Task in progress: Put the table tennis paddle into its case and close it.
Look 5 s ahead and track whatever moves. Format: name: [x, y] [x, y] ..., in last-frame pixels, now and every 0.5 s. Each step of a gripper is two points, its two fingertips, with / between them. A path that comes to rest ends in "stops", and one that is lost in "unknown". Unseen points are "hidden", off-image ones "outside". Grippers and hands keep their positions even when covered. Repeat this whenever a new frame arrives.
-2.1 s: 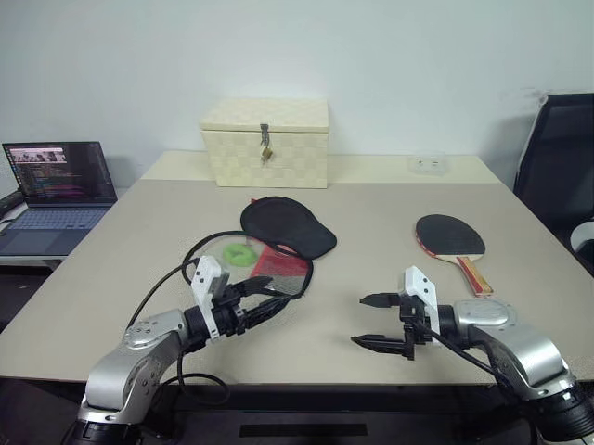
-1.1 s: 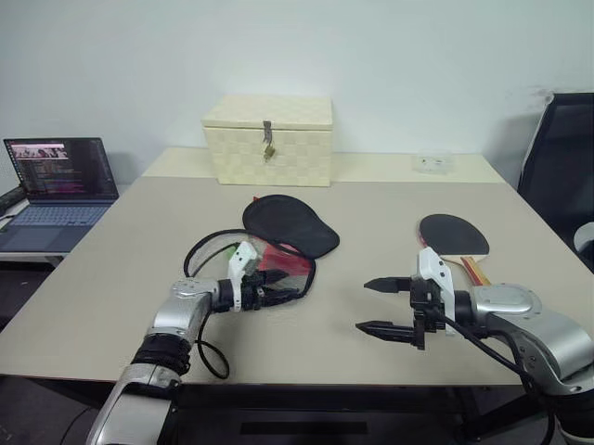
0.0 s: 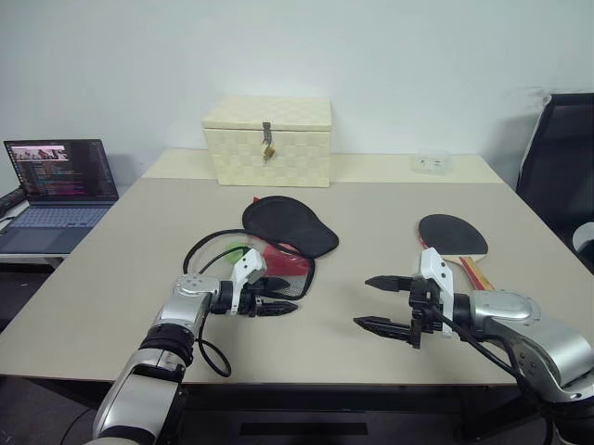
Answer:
black and red paddle case: [267, 247] [248, 256] [255, 260] [273, 272] [273, 278] [271, 278] [267, 279] [262, 281] [261, 281] [270, 271] [321, 240]
green plush zipper pull: [241, 253] [233, 258] [238, 259] [238, 262] [235, 264] [232, 265] [228, 266] [224, 266] [223, 266] [232, 258] [284, 227]
left gripper: [291, 284]/[298, 307] [291, 291]/[295, 298] [298, 303]/[300, 309] [301, 327]/[301, 333] [289, 299]/[292, 315] [262, 273]/[270, 290] [245, 273]/[257, 286] [242, 275]/[255, 289] [244, 274]/[257, 288] [247, 275]/[261, 289] [247, 268]/[261, 282]
right gripper: [365, 282]/[353, 320] [366, 283]/[355, 321] [380, 272]/[367, 308] [379, 271]/[365, 306] [367, 250]/[350, 280] [352, 235]/[334, 261] [336, 245]/[319, 266] [320, 261]/[307, 274] [318, 264]/[314, 271] [329, 258]/[326, 262] [372, 248]/[368, 253]

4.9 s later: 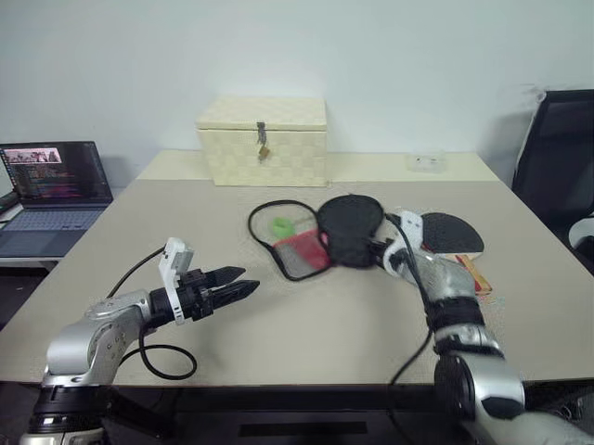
black and red paddle case: [319, 236] [328, 256] [330, 257] [329, 258] [331, 259] [329, 259] [329, 259] [329, 258] [337, 258] [334, 258] [330, 259]
table tennis paddle: [452, 244] [447, 240] [447, 240] [447, 240] [449, 241] [447, 241] [446, 241] [465, 220] [397, 223] [374, 232] [366, 248]
green plush zipper pull: [282, 227] [291, 225] [292, 225] [292, 225] [295, 225] [293, 226] [292, 226] [292, 225] [303, 224] [299, 225] [293, 225]
left gripper: [246, 270]/[260, 283] [253, 263]/[265, 277] [256, 269]/[268, 283] [259, 265]/[272, 279] [264, 260]/[277, 275] [266, 255]/[279, 271] [263, 255]/[278, 272] [261, 254]/[275, 272] [259, 251]/[273, 268] [258, 252]/[271, 269] [255, 255]/[269, 272]
right gripper: [371, 243]/[368, 248] [375, 271]/[372, 275] [380, 271]/[377, 275] [412, 267]/[388, 273] [457, 236]/[431, 257] [468, 232]/[446, 257] [459, 241]/[445, 261] [475, 236]/[464, 245] [403, 241]/[394, 246] [378, 250]/[369, 255] [368, 265]/[358, 270]

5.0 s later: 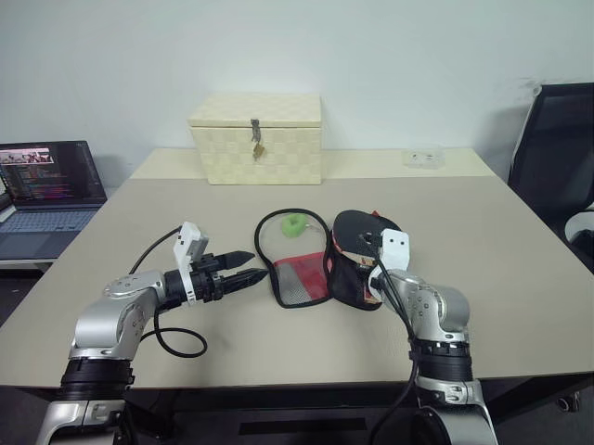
black and red paddle case: [330, 259] [331, 259] [331, 259] [333, 259] [343, 258] [366, 256] [364, 259] [370, 260] [366, 259] [350, 259] [313, 302]
table tennis paddle: [366, 248] [367, 249] [367, 251] [370, 251] [375, 252] [368, 251] [367, 251] [374, 252] [368, 251] [354, 253] [316, 291]
green plush zipper pull: [293, 225] [295, 225] [296, 225] [298, 225] [303, 224] [297, 224] [296, 223] [303, 224] [297, 225] [287, 226] [287, 240]
left gripper: [255, 255]/[269, 272] [242, 255]/[256, 270] [228, 255]/[244, 268] [236, 262]/[238, 264] [284, 256]/[287, 259] [363, 222]/[366, 226] [329, 230]/[332, 234] [290, 238]/[292, 241] [289, 233]/[291, 235] [268, 267]/[271, 270] [270, 304]/[272, 308]
right gripper: [368, 265]/[358, 270] [371, 254]/[353, 263] [373, 243]/[347, 257] [374, 245]/[355, 267] [388, 246]/[369, 268] [427, 246]/[407, 265] [408, 254]/[383, 265] [401, 256]/[381, 271] [381, 264]/[375, 269] [364, 266]/[359, 271] [329, 312]/[326, 317]

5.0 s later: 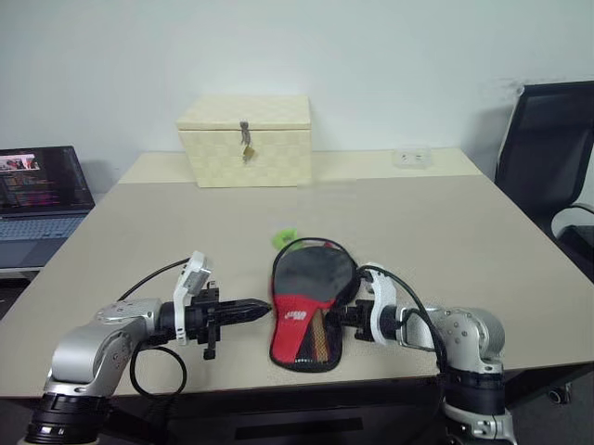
black and red paddle case: [313, 302] [312, 313] [313, 313] [314, 313] [325, 313] [324, 313] [327, 313] stops
table tennis paddle: [316, 291] [316, 300] [317, 300] [318, 300] [328, 300] [328, 300] [330, 300] stops
green plush zipper pull: [287, 240] [281, 250] [281, 250] [283, 250] [293, 248] [292, 248] [294, 247] [294, 244] [302, 238] [315, 228] hidden
left gripper: [270, 304]/[272, 308] [265, 305]/[268, 308] [261, 293]/[262, 296] [248, 259]/[254, 263] [249, 242]/[270, 252] [266, 247]/[289, 258] [276, 247]/[296, 258] [289, 250]/[296, 255] [299, 243]/[303, 247] [310, 231]/[314, 234] [338, 229]/[342, 233]
right gripper: [329, 312]/[326, 317] [334, 322]/[330, 327] [340, 307]/[330, 315] [322, 272]/[297, 291] [308, 284]/[288, 308] [310, 284]/[291, 307] [314, 284]/[296, 308] [317, 285]/[299, 309] [323, 284]/[307, 306] [332, 292]/[316, 311] [334, 305]/[316, 325]

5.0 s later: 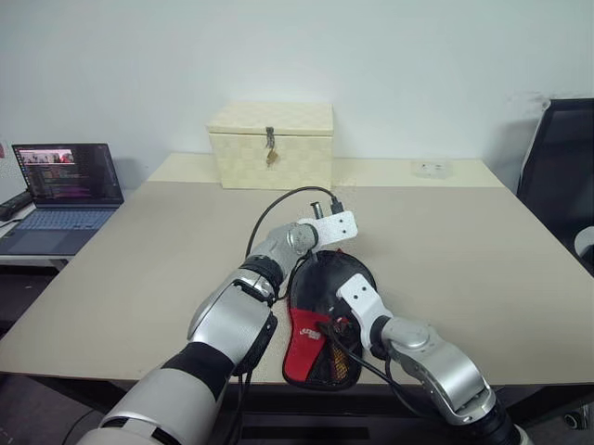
green plush zipper pull: hidden hidden [381, 265] hidden [373, 271] [375, 269] [376, 267] [376, 263] [385, 298] [392, 345] [398, 385]
left gripper: [338, 229]/[342, 233] [377, 254]/[380, 258] [375, 247]/[381, 264] [346, 227]/[367, 240] [327, 251]/[335, 280] [331, 261]/[341, 288] [331, 267]/[343, 297] [332, 271]/[344, 303] [342, 272]/[355, 304] [351, 272]/[364, 303] [358, 272]/[372, 303]
right gripper: [334, 305]/[316, 325] [333, 305]/[316, 325] [331, 304]/[314, 325] [338, 288]/[317, 307] [394, 259]/[373, 286] [377, 252]/[354, 273] [376, 257]/[361, 271] [374, 266]/[370, 273] [387, 301]/[383, 311] [397, 346]/[390, 359] [406, 384]/[397, 399]

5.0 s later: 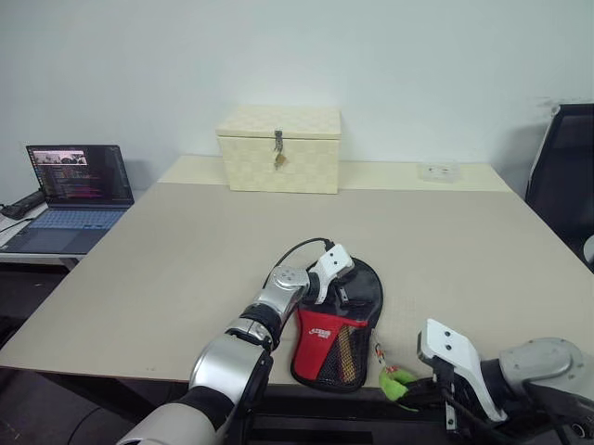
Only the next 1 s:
green plush zipper pull: [398, 385] [384, 434] [368, 423]
right gripper: [406, 384]/[397, 399] [399, 433]/[394, 443] [376, 414]/[369, 434]

